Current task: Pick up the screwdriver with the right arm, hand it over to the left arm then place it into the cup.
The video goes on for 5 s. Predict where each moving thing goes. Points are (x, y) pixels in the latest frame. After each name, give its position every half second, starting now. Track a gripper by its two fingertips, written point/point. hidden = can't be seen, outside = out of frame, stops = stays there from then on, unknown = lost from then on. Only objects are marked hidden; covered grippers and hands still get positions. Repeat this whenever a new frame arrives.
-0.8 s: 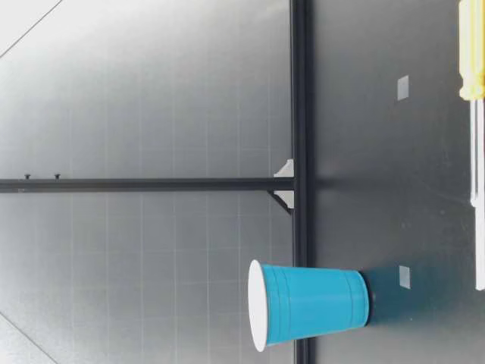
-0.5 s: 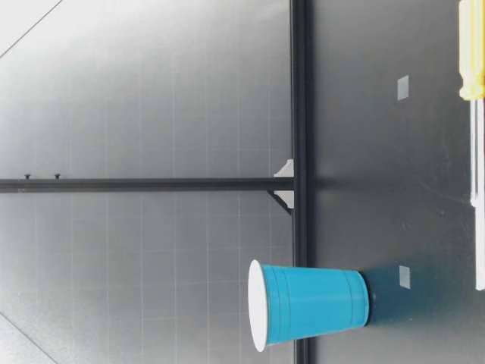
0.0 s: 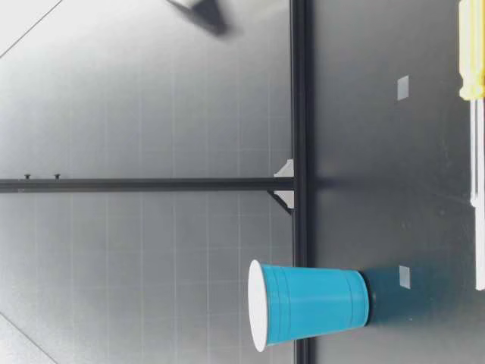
yellow-handled screwdriver: (473, 85) (473, 85) (472, 85) (472, 85) (446, 94) (317, 140) (204, 186) (169, 216) (160, 222) (167, 231) (178, 244)
right gripper: (227, 33)/(233, 30) (370, 74)/(350, 83) (411, 76)/(397, 83) (452, 79)/(443, 82) (458, 91)/(454, 92) (323, 145)/(323, 143) (206, 199)/(209, 194) (172, 229)/(177, 223) (163, 236)/(168, 230) (152, 231)/(162, 224) (133, 222)/(151, 212)
left gripper: outside outside outside outside outside outside (96, 281)/(109, 269) (88, 250)/(100, 243) (85, 239)/(93, 236) (93, 240)/(98, 239) (105, 250)/(109, 249)

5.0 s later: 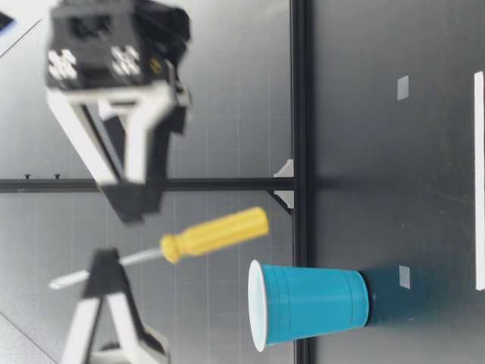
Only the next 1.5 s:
yellow-handled screwdriver: (178, 244) (163, 315) (221, 312) (277, 312)
right gripper: (133, 222)/(151, 212) (58, 139)/(89, 144) (50, 128)/(82, 135) (50, 128)/(82, 135)
left gripper: (105, 250)/(109, 249) (114, 316)/(117, 316) (174, 306)/(177, 306) (192, 292)/(194, 293)

